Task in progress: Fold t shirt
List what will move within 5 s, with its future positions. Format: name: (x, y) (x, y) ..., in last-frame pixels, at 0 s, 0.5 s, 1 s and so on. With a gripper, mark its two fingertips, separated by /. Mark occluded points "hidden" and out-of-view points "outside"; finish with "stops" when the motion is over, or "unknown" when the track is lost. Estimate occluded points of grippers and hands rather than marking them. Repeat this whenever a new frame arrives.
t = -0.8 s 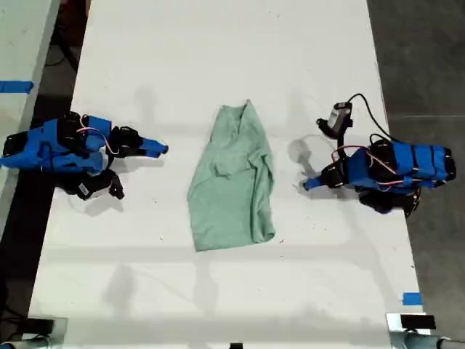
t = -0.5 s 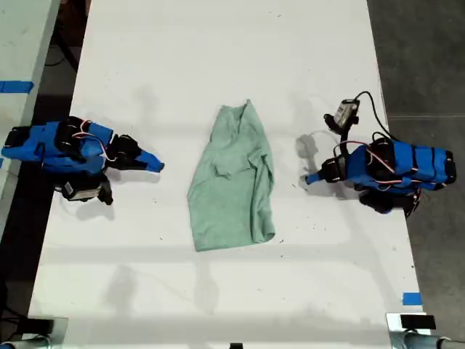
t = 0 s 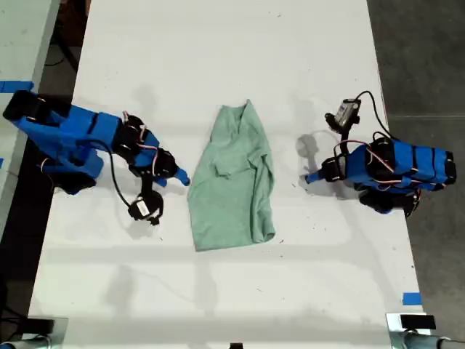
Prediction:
green t-shirt: (233, 183) (233, 183) (227, 183) (223, 183) (228, 181) stops
robot's left gripper: (174, 186)/(187, 185) (189, 222)/(204, 220) (206, 231)/(206, 231) (184, 215)/(185, 215) (214, 209)/(214, 209) (235, 218)/(246, 220) (194, 188)/(197, 188) (161, 156)/(161, 156) (160, 144)/(160, 144) stops

